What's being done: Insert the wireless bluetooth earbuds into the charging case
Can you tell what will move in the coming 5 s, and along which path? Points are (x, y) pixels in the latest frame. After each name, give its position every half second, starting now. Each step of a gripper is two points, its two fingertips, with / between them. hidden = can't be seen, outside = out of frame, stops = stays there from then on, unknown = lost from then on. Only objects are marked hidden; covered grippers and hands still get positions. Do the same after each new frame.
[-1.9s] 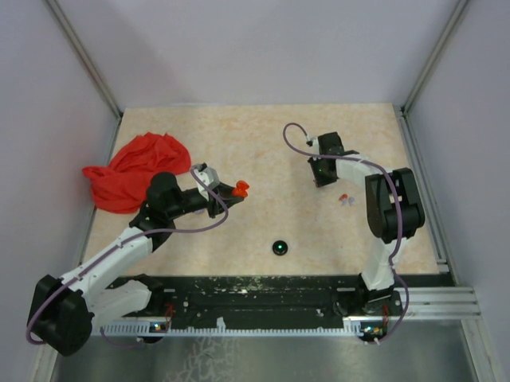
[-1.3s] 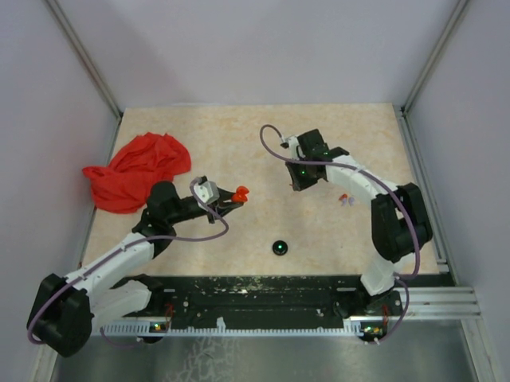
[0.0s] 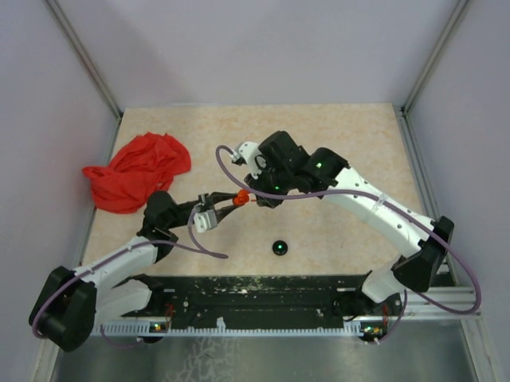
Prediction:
robot's right gripper: (259, 203)/(261, 199) (256, 205)/(258, 202) (253, 206)/(255, 202) (252, 209)/(254, 205) (252, 210)/(254, 206) (248, 214)/(253, 206) (246, 209)/(256, 193) (259, 209)/(267, 198) (255, 207)/(261, 200) (249, 201)/(254, 193) (248, 203)/(252, 196)

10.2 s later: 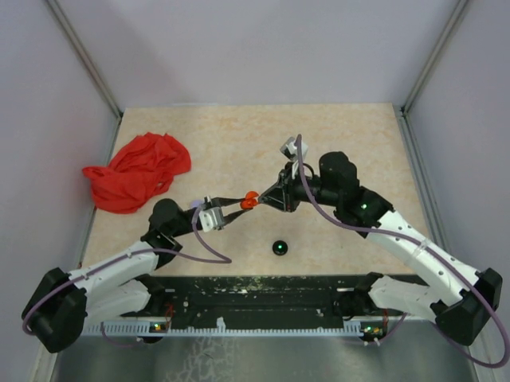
orange charging case: (249, 201) (253, 206) (253, 211) (252, 212) (252, 213) (253, 212) (253, 208) (250, 197) (246, 189) stops
orange earbud: (252, 204) (254, 209) (253, 213) (253, 214) (253, 215) hidden hidden hidden hidden hidden hidden
robot's left gripper: (250, 200)/(252, 206) (255, 209)/(255, 216) (255, 212)/(254, 218) (254, 213)/(254, 219) (255, 214)/(254, 220) (255, 217)/(254, 223) (255, 209)/(255, 215) (251, 196)/(252, 202) (247, 190)/(249, 196) stops
robot's right gripper: (259, 197)/(261, 195) (261, 200)/(262, 197) (257, 210)/(258, 207) (256, 211)/(257, 208) (253, 214)/(253, 211) (249, 221)/(250, 212) (252, 214)/(260, 191) (279, 176)/(296, 165) (318, 167)/(334, 167) (335, 187)/(349, 188) (337, 196)/(347, 197)

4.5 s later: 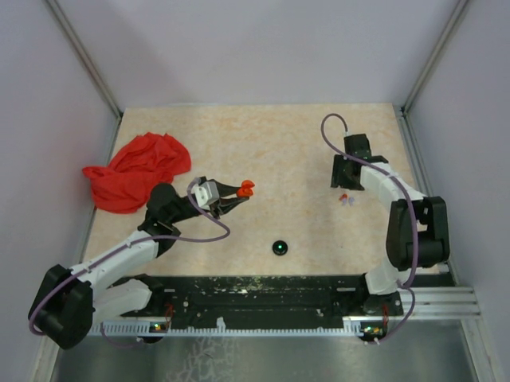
orange charging case: (245, 189) (246, 189) (247, 190) (244, 189) (241, 187) (237, 185) (232, 184) stops
orange earbud: (343, 197) (343, 197) (342, 197) hidden hidden hidden (250, 176) (244, 178) (239, 181) stops
robot's left gripper: (247, 190)/(249, 196) (247, 191)/(249, 197) (248, 192)/(250, 198) (248, 191)/(250, 197) (242, 187)/(245, 193) (237, 186)/(240, 192) (234, 184)/(237, 190) (235, 185)/(238, 191) (236, 187)/(239, 193) stops
robot's right gripper: (335, 186)/(349, 188) (337, 196)/(347, 198) (340, 196)/(345, 197) (327, 189)/(330, 189) (295, 168)/(298, 168) (265, 167)/(269, 166) (249, 176)/(252, 173) (241, 177)/(244, 174) (237, 180)/(240, 177) stops

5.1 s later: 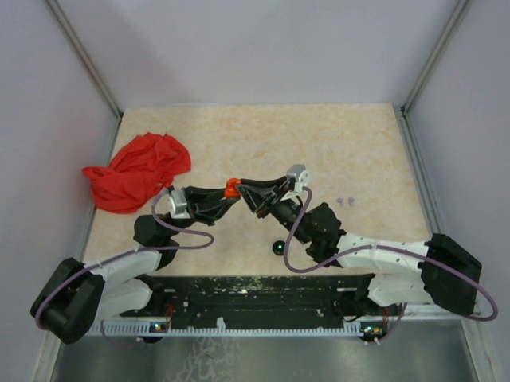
orange charging case: (233, 188) (233, 189) (233, 189) (232, 189) (232, 189) (233, 189) (233, 189) (233, 189) (233, 189) (234, 190) (240, 198)
orange earbud: (238, 183) (240, 183) (240, 184) (238, 188) (237, 189) (241, 185) (240, 186) (239, 187) (238, 189) (240, 192) (245, 202)
robot's left gripper: (237, 189)/(239, 195) (237, 191)/(239, 197) (237, 191)/(239, 196) (237, 191)/(239, 197) (236, 189)/(238, 195) (237, 191)/(239, 196) (237, 191)/(239, 197) (237, 191)/(239, 197) (237, 191)/(239, 197) (237, 191)/(239, 197) (243, 198)/(245, 204)
robot's right gripper: (237, 183)/(240, 180) (239, 184)/(242, 181) (239, 184)/(242, 182) (233, 191)/(236, 188) (236, 190)/(239, 187) (240, 184)/(244, 181) (237, 186)/(240, 183) (236, 187)/(239, 184) (236, 189)/(241, 185) (238, 195)/(251, 183) (249, 188)/(261, 171)

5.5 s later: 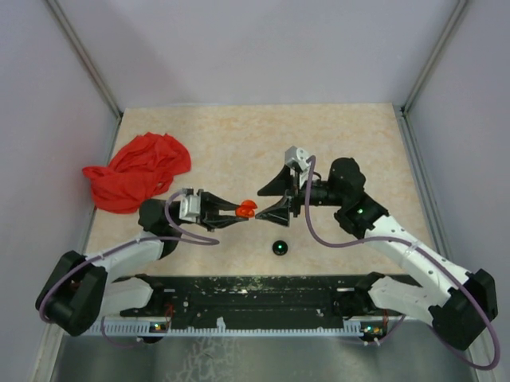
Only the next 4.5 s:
orange charging case: (246, 208) (248, 213) (248, 212) (248, 212) (248, 211) (248, 208) (257, 204) (266, 215) (272, 222) (276, 222)
robot's left gripper: (248, 209)/(248, 216) (249, 214)/(248, 221) (249, 211)/(249, 218) (249, 208)/(249, 215) (251, 211)/(250, 217) (251, 207)/(251, 215) (247, 180)/(253, 197) (223, 164)/(239, 174) (191, 178)/(216, 182) (185, 202)/(206, 199)
robot's right gripper: (255, 214)/(257, 193) (249, 227)/(247, 207) (252, 229)/(249, 210) (250, 223)/(251, 204) (246, 218)/(247, 208) (248, 214)/(249, 206) (258, 201)/(261, 197) (267, 217)/(271, 215) (271, 221)/(278, 220) (278, 213)/(293, 209)

